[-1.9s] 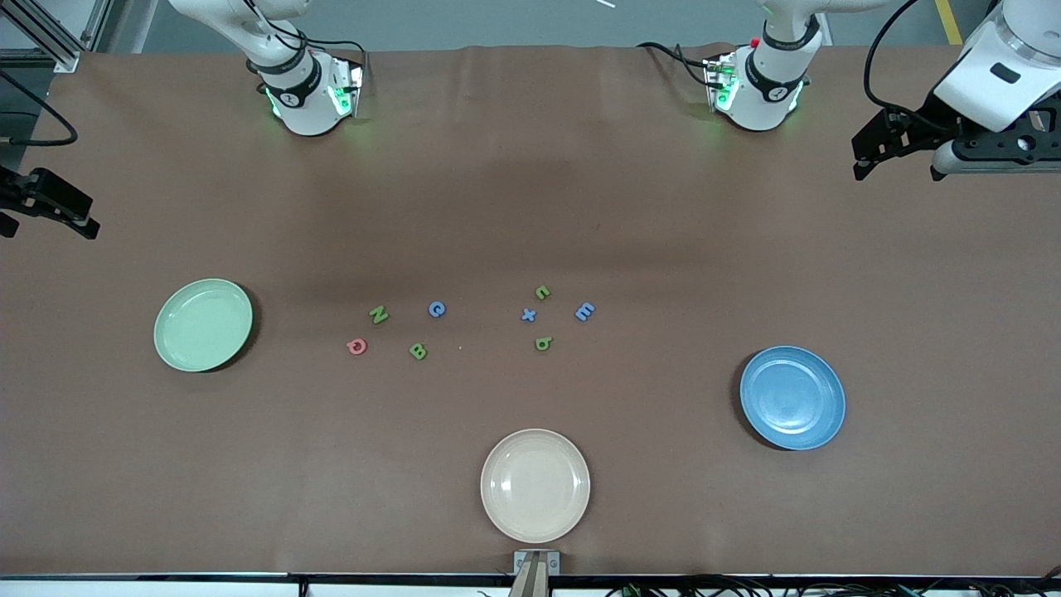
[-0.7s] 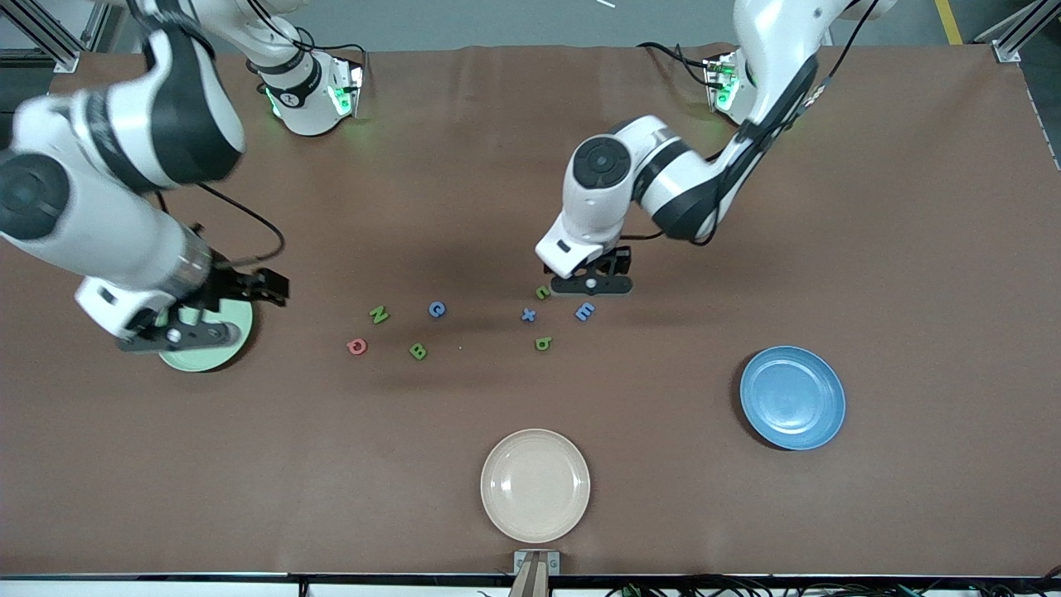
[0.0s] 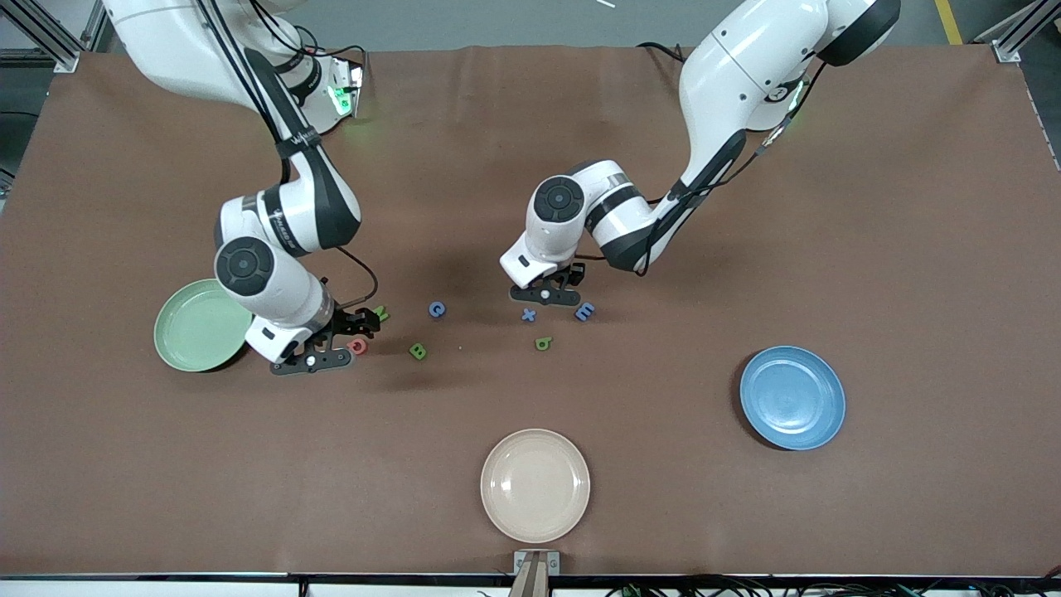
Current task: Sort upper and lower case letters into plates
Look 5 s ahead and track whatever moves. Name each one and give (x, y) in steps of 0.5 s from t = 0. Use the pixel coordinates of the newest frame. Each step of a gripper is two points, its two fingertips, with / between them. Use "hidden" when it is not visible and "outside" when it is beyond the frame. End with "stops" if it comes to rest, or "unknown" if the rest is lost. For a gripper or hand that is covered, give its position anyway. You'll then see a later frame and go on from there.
red letter Q: (356, 347) (356, 347) hidden hidden hidden hidden hidden hidden hidden hidden (192, 330)
robot's left gripper: (527, 282)/(558, 286) (530, 289)/(556, 290) (536, 293)/(555, 294) (542, 303)/(556, 303) (648, 354)/(664, 352) (759, 382)/(776, 381) (780, 391)/(801, 389) (712, 386)/(759, 381) (600, 343)/(644, 330) (574, 332)/(605, 304) (571, 320)/(591, 295)
robot's right gripper: (323, 342)/(369, 334) (316, 365)/(356, 340) (329, 365)/(360, 340) (339, 360)/(365, 338) (343, 359)/(368, 338) (350, 355)/(363, 344) (341, 353)/(354, 342) (213, 346)/(228, 335) (168, 338)/(183, 327) (186, 337)/(200, 327) (174, 337)/(205, 315)

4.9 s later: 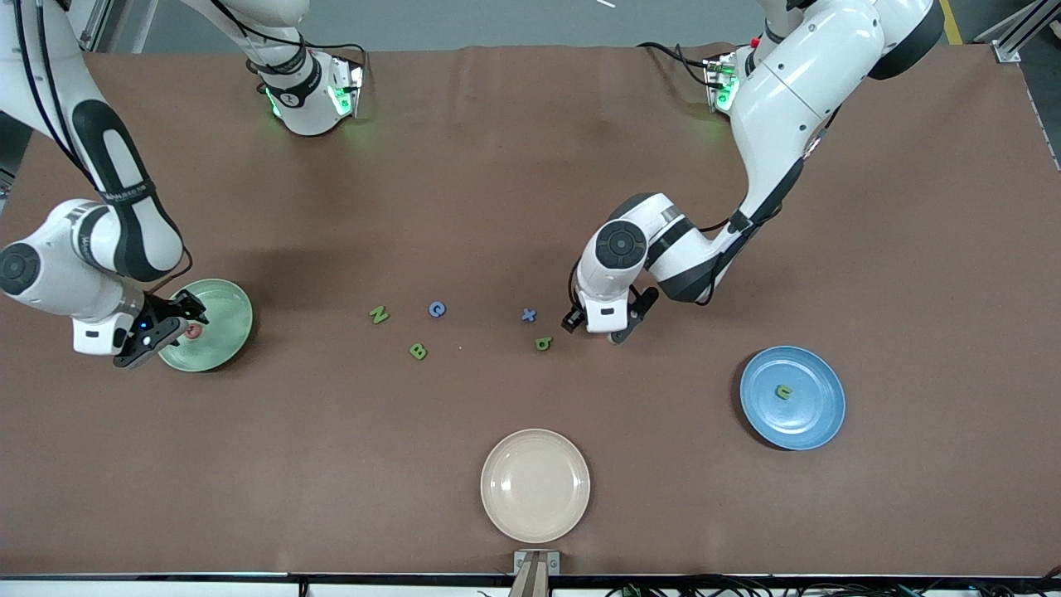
green letter N: (378, 313) (378, 313) (378, 313) hidden hidden hidden hidden hidden hidden (194, 307) (197, 307)
robot's left gripper: (572, 323)/(593, 297) (570, 316)/(589, 293) (575, 320)/(593, 299) (584, 330)/(596, 317) (685, 384)/(701, 374) (767, 396)/(785, 389) (765, 398)/(803, 386) (658, 379)/(701, 362) (563, 350)/(604, 334) (531, 362)/(560, 351) (528, 349)/(553, 339)
robot's right gripper: (177, 341)/(204, 321) (215, 322)/(259, 304) (309, 324)/(351, 301) (348, 327)/(385, 305) (357, 324)/(387, 307) (366, 321)/(395, 304) (373, 319)/(390, 309) (375, 317)/(389, 310) (319, 313)/(334, 306) (202, 307)/(218, 300) (189, 309)/(204, 304)

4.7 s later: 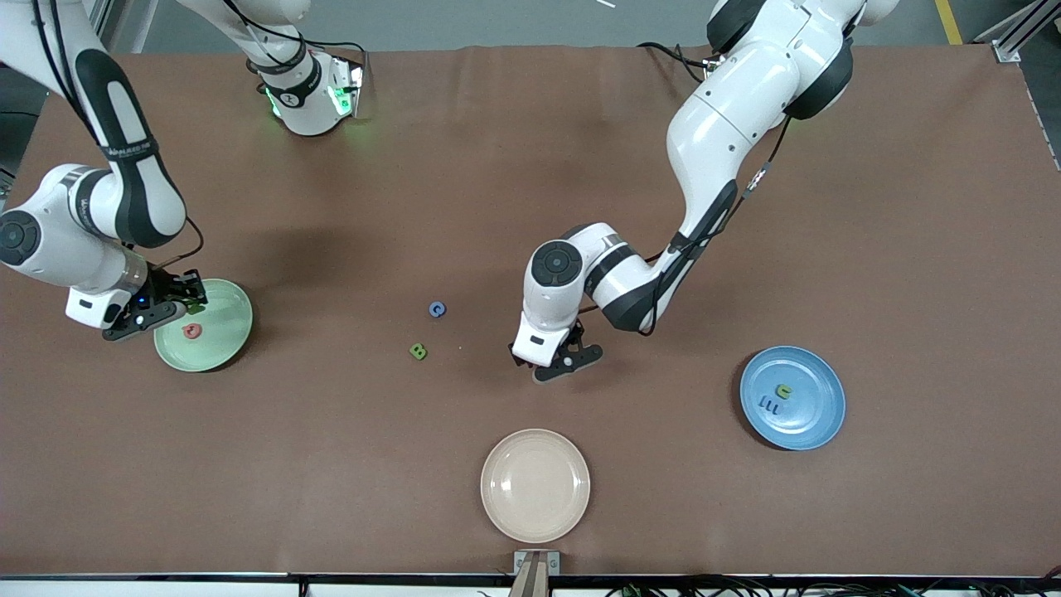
robot's left gripper: (529, 363)/(556, 352) (529, 345)/(553, 335) (531, 345)/(554, 336) (533, 345)/(554, 337) (536, 346)/(552, 339) (585, 386)/(601, 379) (707, 403)/(726, 399) (794, 406)/(812, 403) (783, 400)/(821, 395) (719, 373)/(765, 365) (602, 325)/(645, 312)
robot's right gripper: (188, 308)/(204, 301) (191, 308)/(206, 303) (184, 314)/(222, 299) (292, 300)/(337, 307) (390, 321)/(425, 346) (406, 333)/(438, 354) (401, 338)/(429, 357) (407, 340)/(433, 357) (410, 345)/(429, 357) (412, 348)/(425, 357) (366, 339)/(380, 347)

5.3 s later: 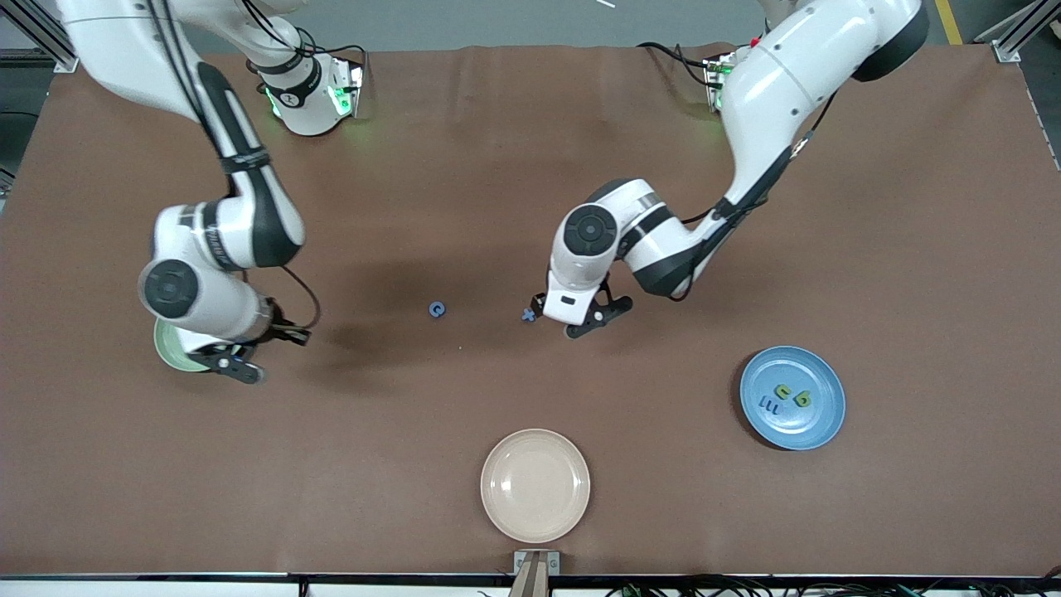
robot's left gripper: (548, 311)/(585, 292) (522, 322)/(546, 296) (526, 331)/(540, 307) (524, 330)/(536, 306) (521, 327)/(531, 307) (522, 323)/(528, 313) (560, 352)/(567, 341) (650, 379)/(661, 370) (749, 385)/(762, 380) (773, 369)/(786, 366) (780, 367)/(796, 363)
robot's right gripper: (287, 330)/(303, 337) (217, 327)/(233, 329) (206, 323)/(221, 324) (204, 312)/(239, 313) (302, 286)/(347, 297) (415, 296)/(455, 306) (422, 305)/(449, 313) (428, 308)/(443, 312) (411, 307)/(426, 311) (262, 312)/(279, 313) (207, 308)/(223, 308)

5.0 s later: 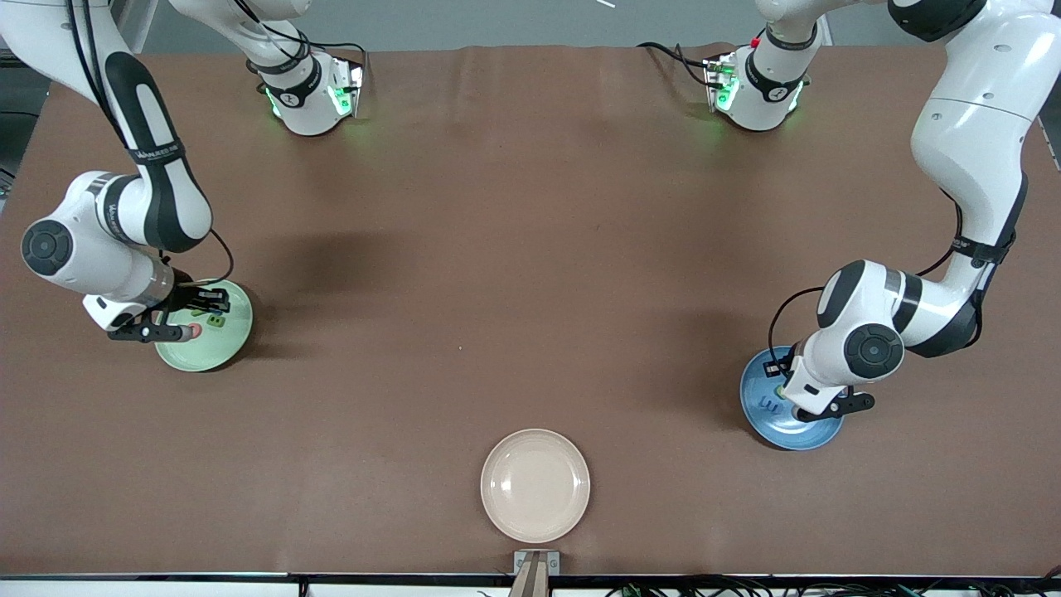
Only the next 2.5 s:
robot's left gripper: (780, 367)/(795, 363) (780, 382)/(826, 372) (826, 370)/(886, 357) (854, 313)/(923, 303) (880, 241)/(950, 229) (895, 189)/(966, 183)
robot's right gripper: (210, 308)/(226, 308) (209, 309)/(224, 309) (217, 309)/(234, 309) (164, 293)/(209, 291) (60, 231)/(121, 227) (42, 225)/(110, 221)

